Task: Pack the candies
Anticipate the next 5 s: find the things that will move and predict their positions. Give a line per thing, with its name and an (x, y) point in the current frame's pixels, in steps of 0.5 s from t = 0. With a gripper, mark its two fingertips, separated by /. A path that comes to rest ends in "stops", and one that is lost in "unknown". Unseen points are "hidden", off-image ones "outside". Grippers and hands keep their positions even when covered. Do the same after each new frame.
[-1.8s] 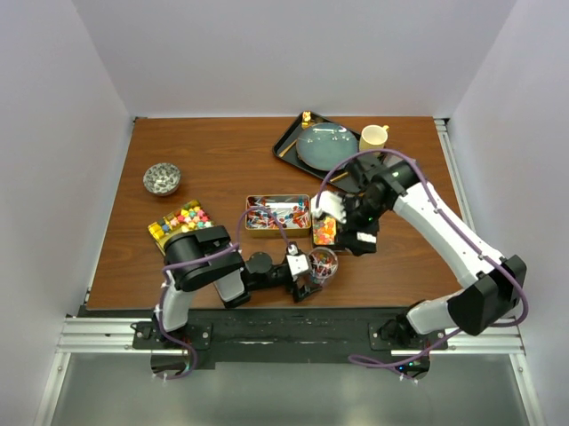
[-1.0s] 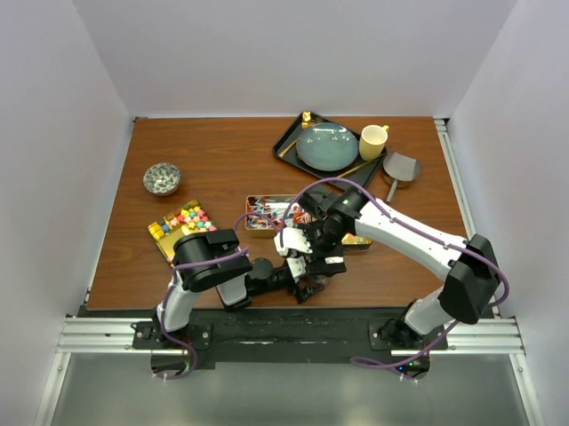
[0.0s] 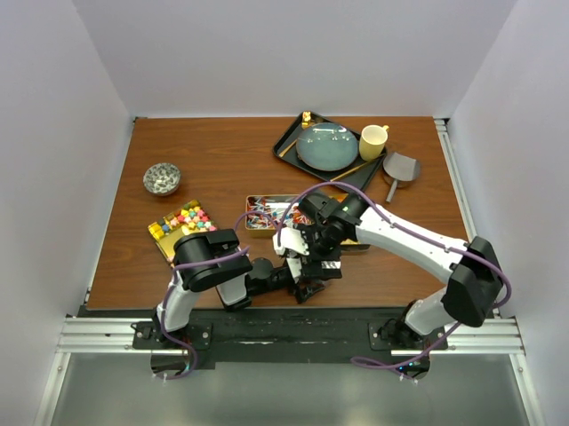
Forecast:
robot's right gripper: (323, 279)/(317, 248) (330, 271)/(331, 241) (345, 251)/(350, 224) (336, 271)/(327, 241) (336, 274)/(324, 246) (355, 285)/(343, 255) (342, 264)/(335, 233) (333, 271)/(322, 243) (336, 274)/(326, 246) (355, 290)/(347, 260) (335, 266)/(331, 237)

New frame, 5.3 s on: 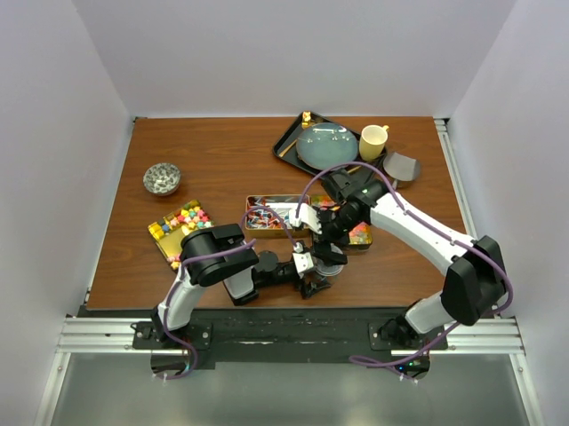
robot's right gripper: (325, 266)/(322, 237) (322, 269)/(320, 241) (333, 265)/(325, 236) (332, 270)/(322, 242) (340, 274)/(329, 245) (353, 279)/(345, 249) (327, 263)/(319, 236) (330, 269)/(321, 244) (344, 276)/(337, 248) (347, 272)/(344, 244) (331, 264)/(320, 237)

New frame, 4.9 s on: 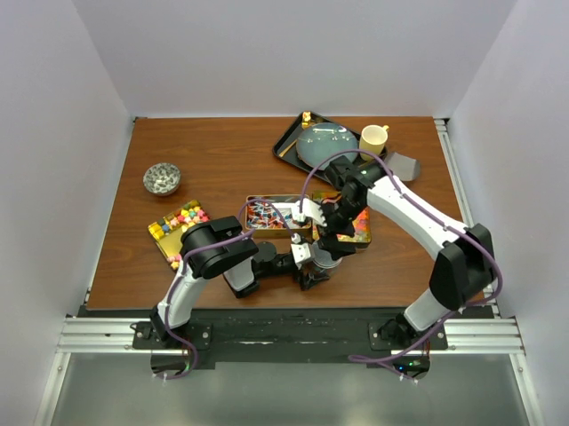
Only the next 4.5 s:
robot's left gripper: (321, 251)/(328, 277) (321, 251)/(328, 277) (321, 251)/(328, 277) (321, 252)/(328, 277) (323, 253)/(329, 278) (323, 253)/(329, 278) (323, 253)/(329, 278) (309, 252)/(318, 279) (289, 231)/(299, 263) (212, 169)/(242, 184)
robot's right gripper: (332, 259)/(324, 232) (330, 265)/(319, 238) (328, 265)/(319, 238) (331, 268)/(322, 241) (332, 269)/(324, 242) (332, 269)/(325, 242) (327, 268)/(329, 242) (324, 266)/(330, 241) (332, 236)/(347, 211) (402, 192)/(438, 189)

